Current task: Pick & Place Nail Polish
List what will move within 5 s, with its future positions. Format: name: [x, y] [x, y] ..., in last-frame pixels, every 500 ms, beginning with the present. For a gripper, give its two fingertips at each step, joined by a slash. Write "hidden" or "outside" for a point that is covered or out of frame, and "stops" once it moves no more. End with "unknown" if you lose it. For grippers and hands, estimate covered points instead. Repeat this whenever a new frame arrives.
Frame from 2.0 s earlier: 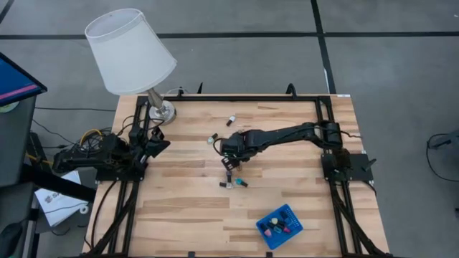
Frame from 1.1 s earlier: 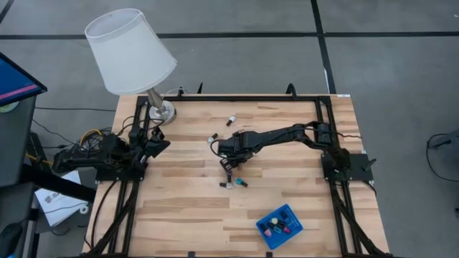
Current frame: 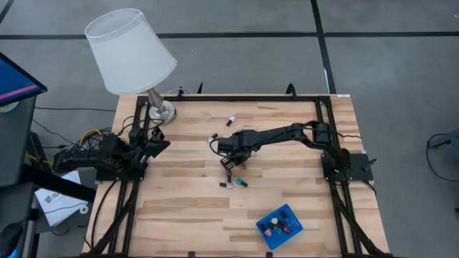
brownish pink nail polish bottle: [242, 164] hidden hidden hidden [197, 136] [209, 150] [251, 183] [319, 136] [386, 90] [427, 55] [359, 68]
robot's right gripper: [238, 163]/[241, 162] [233, 160]/[234, 159] [217, 148]/[218, 146] [197, 134]/[199, 133] [188, 125]/[189, 123] [207, 135]/[206, 131] [264, 209]/[261, 203] [278, 223]/[276, 216] [369, 75]/[367, 69] outside outside

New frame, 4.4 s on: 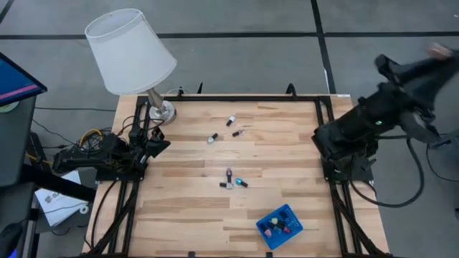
brownish pink nail polish bottle: [440, 52] [372, 66] [304, 79] [257, 93] [243, 110] [229, 127] hidden hidden hidden hidden hidden
robot's right gripper: outside outside [377, 64]/[378, 58] [232, 104]/[234, 100] [206, 135]/[206, 134] [219, 115]/[221, 111] [236, 160]/[238, 158] [261, 204]/[262, 202] [260, 231]/[261, 229] [266, 232]/[267, 230] [266, 230]/[267, 228]

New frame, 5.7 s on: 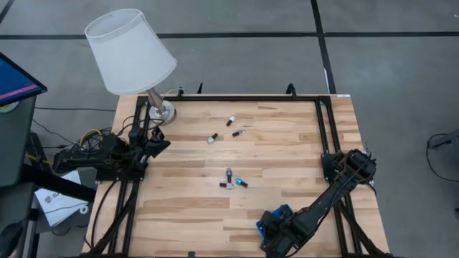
teal nail polish bottle: [241, 183] [241, 183] [241, 183] [241, 183] hidden hidden hidden hidden hidden [234, 144] [243, 128]
robot's right gripper: [266, 231]/[267, 229] [267, 232]/[269, 229] [265, 231]/[270, 222] [245, 191]/[249, 181] [238, 181]/[241, 170] [238, 185]/[241, 175] [241, 190]/[244, 180] [244, 187]/[246, 182] [244, 186]/[244, 184] [234, 157]/[235, 155] [244, 131]/[245, 129]

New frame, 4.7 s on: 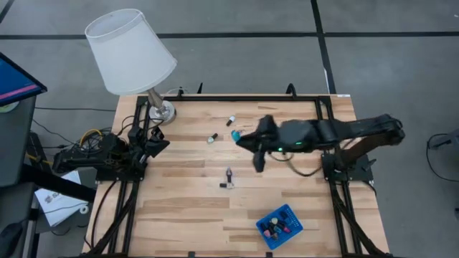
teal nail polish bottle: [237, 138] [247, 121] [252, 103] [253, 99] [251, 124] [249, 149] [249, 180] [294, 235] hidden hidden hidden
robot's right gripper: [237, 142]/[238, 140] [247, 124]/[248, 122] [254, 102]/[256, 101] [255, 100]/[257, 98] [241, 102]/[244, 99] [244, 144]/[247, 141] [244, 173]/[246, 170] [273, 224]/[276, 222] outside outside outside

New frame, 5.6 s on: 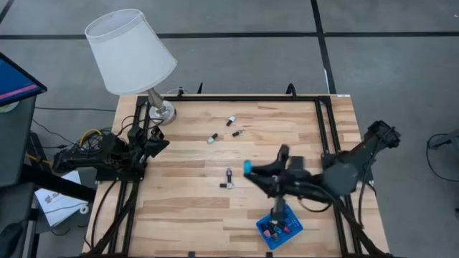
teal nail polish bottle: [247, 168] [249, 206] hidden hidden hidden hidden hidden hidden hidden hidden [283, 220]
robot's right gripper: [246, 173]/[247, 169] [253, 218]/[255, 217] [274, 250]/[275, 247] [282, 237]/[284, 235] [274, 228]/[276, 227] [284, 224]/[286, 222] [286, 225]/[288, 223] [286, 225]/[288, 223] [285, 225]/[288, 222] [282, 226]/[289, 218] [256, 177]/[264, 170]

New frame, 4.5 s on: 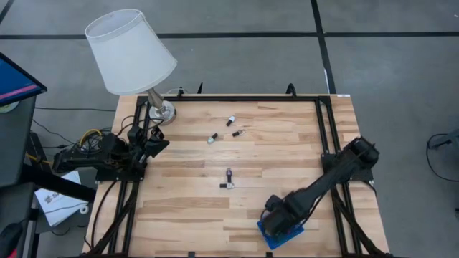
robot's right gripper: [282, 226]/[289, 218] [256, 177]/[264, 170] [237, 126]/[246, 122] [226, 106]/[234, 103] [221, 109]/[230, 105] [224, 121]/[233, 119] [220, 125]/[226, 126] [214, 130]/[218, 128] [235, 111]/[233, 101] [230, 116]/[226, 105] [231, 116]/[226, 106]

